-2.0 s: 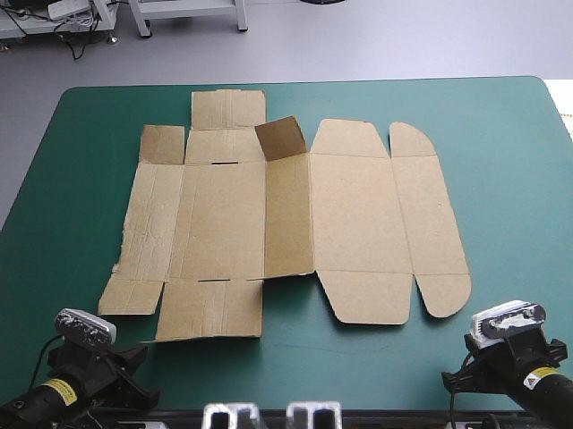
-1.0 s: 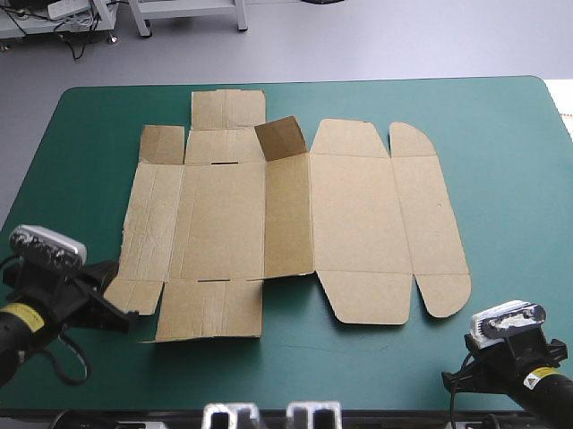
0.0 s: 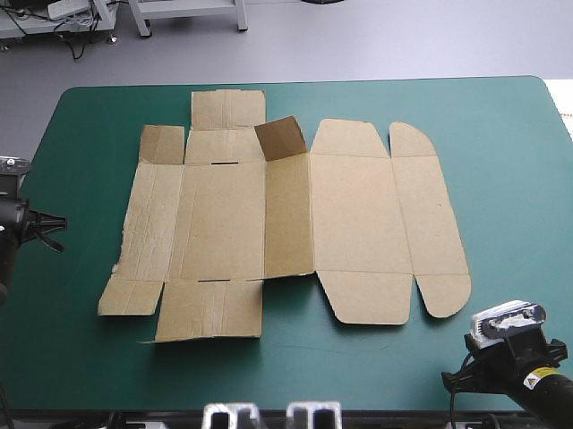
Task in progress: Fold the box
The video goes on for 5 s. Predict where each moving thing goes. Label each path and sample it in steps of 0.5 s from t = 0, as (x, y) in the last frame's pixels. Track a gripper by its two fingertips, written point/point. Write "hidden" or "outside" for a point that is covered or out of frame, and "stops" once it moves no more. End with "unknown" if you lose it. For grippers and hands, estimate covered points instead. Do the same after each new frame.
brown cardboard box: (285, 219) (285, 219) (285, 219) (285, 219) (285, 219) (285, 219) (283, 213) (275, 203) (310, 231) (310, 274) (310, 285)
left gripper: (22, 214)/(26, 218) (59, 233)/(58, 238) (97, 237)/(95, 244) (126, 239)/(122, 252) (137, 238)/(132, 253) (149, 238)/(145, 248) (161, 225)/(158, 229) (158, 193)/(155, 196) (218, 154)/(215, 153) (262, 170)/(261, 167) (272, 183)/(272, 179)
right gripper: (465, 339)/(468, 335) (465, 339)/(468, 335) (465, 339)/(469, 335) (468, 338)/(471, 334) (468, 338)/(472, 334) (470, 338)/(473, 334) (470, 338)/(474, 334) (470, 338)/(474, 334) (470, 338)/(474, 334) (480, 322)/(484, 318) (495, 264)/(498, 259)

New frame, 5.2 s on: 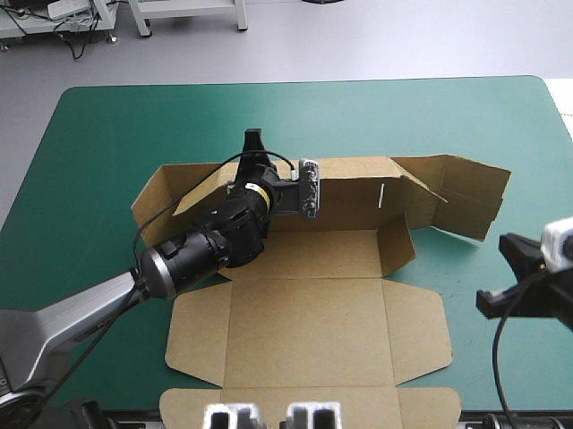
brown cardboard box: (311, 286) (318, 290) (321, 291) (324, 292) (322, 293) (319, 294) (316, 295) (316, 294) (317, 293) stops
left gripper: (274, 186)/(274, 182) (277, 202)/(277, 198) (279, 204)/(279, 201) (281, 206)/(281, 203) (281, 206)/(281, 203) (281, 206)/(281, 203) (281, 206)/(281, 203) (281, 206)/(281, 203) (281, 206)/(281, 202) (280, 206)/(280, 202) (282, 209)/(282, 197)
right gripper: (500, 241)/(503, 236) (466, 130)/(469, 125) (449, 146)/(452, 142) (435, 166)/(438, 162) (433, 190)/(436, 187) (427, 215)/(430, 211) (421, 240)/(423, 236) (413, 243)/(418, 237) (404, 230)/(414, 223) (396, 218)/(409, 209) (394, 211)/(406, 204)

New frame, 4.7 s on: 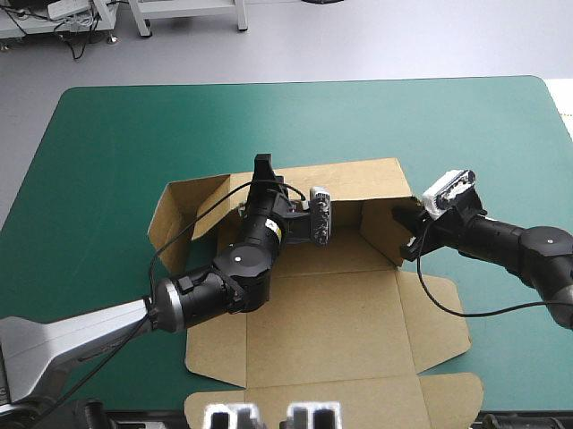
brown cardboard box: (318, 291) (318, 289) (322, 290) (333, 296) (319, 293) (307, 290) (314, 288) (317, 288) (318, 287) (318, 286) (324, 283)
left gripper: (280, 206)/(280, 202) (283, 211)/(283, 194) (291, 223)/(291, 197) (290, 232)/(288, 210) (219, 187)/(195, 172) (147, 144)/(105, 137) (119, 174)/(93, 168) (112, 189)/(101, 185) (106, 199)/(101, 196) (103, 206)/(99, 204) (104, 197)/(100, 194)
right gripper: (392, 213)/(407, 204) (395, 210)/(406, 204) (398, 209)/(405, 204) (397, 208)/(404, 203) (385, 200)/(391, 195) (374, 192)/(381, 188) (372, 183)/(380, 180) (368, 173)/(386, 169) (377, 166)/(401, 165) (381, 183)/(401, 182) (372, 202)/(382, 199)

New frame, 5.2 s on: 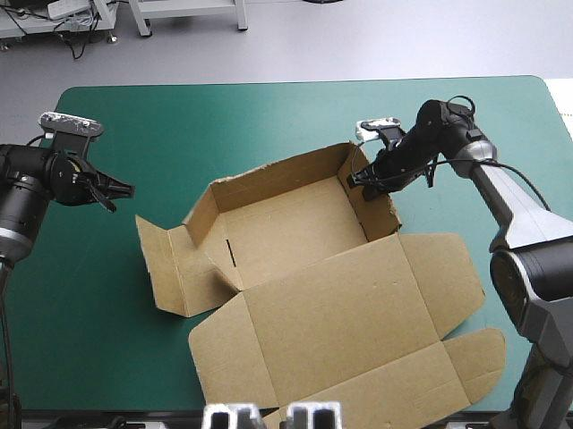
brown cardboard box: (329, 282) (303, 191) (269, 165) (285, 163) (300, 161) (299, 162) (298, 162) (298, 162) (292, 165) (269, 178) (254, 193)
left gripper: (105, 189)/(101, 186) (79, 152)/(79, 156) (77, 120)/(78, 124) (111, 110)/(112, 113) (144, 100)/(145, 104) (159, 101)/(160, 105) (174, 102)/(174, 106) (185, 105)/(186, 110) (188, 115)/(190, 122) (178, 118)/(176, 124) (160, 123)/(153, 127)
right gripper: (367, 198)/(374, 196) (387, 94)/(394, 91) (391, 38)/(397, 36) (388, 42)/(395, 40) (385, 47)/(392, 45) (377, 48)/(384, 46) (370, 49)/(376, 48) (364, 51)/(370, 50) (356, 58)/(362, 56) (340, 71)/(346, 69) (327, 94)/(333, 92)

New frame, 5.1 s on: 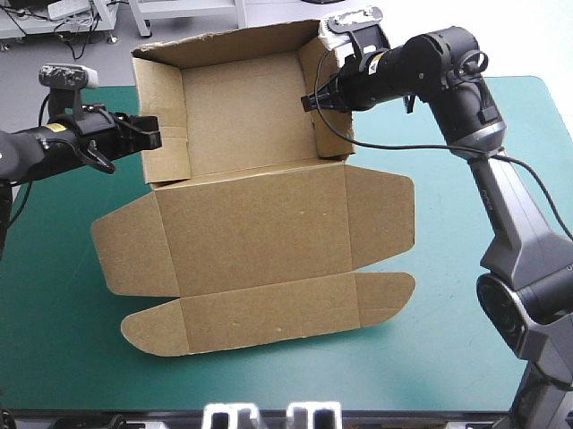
brown cardboard box: (252, 195) (273, 227) (284, 264) (286, 275) (286, 279) (288, 278) (289, 278) (289, 278) (289, 278) (317, 272) (388, 260)
left gripper: (158, 123)/(150, 127) (184, 157)/(178, 158) (207, 187)/(201, 188) (213, 198)/(206, 198) (216, 201)/(206, 201) (223, 198)/(198, 195) (226, 168)/(189, 166) (197, 99)/(163, 105) (138, 169)/(120, 163) (121, 279)/(116, 275) (118, 280)/(114, 276)
right gripper: (325, 97)/(331, 95) (331, 123)/(337, 121) (345, 174)/(351, 172) (347, 190)/(353, 189) (346, 196)/(354, 193) (342, 187)/(360, 181) (341, 172)/(368, 163) (349, 150)/(381, 141) (353, 165)/(378, 159) (367, 177)/(377, 174) (421, 150)/(428, 148)

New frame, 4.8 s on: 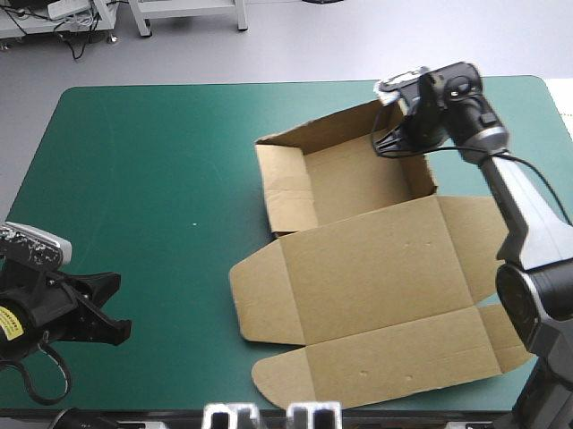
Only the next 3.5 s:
brown cardboard box: (376, 259) (413, 262) (451, 265) (488, 268) stops
left gripper: (120, 282)/(116, 277) (113, 277)/(110, 273) (107, 273)/(103, 269) (101, 270)/(97, 265) (125, 314)/(121, 310) (128, 337)/(124, 333) (127, 344)/(123, 340) (128, 346)/(124, 342)
right gripper: (405, 152)/(411, 149) (458, 146)/(465, 144) (511, 140)/(519, 139) (563, 135)/(571, 135) (505, 213)/(515, 210) (473, 287)/(480, 284) (466, 320)/(471, 317) (466, 323)/(471, 319)

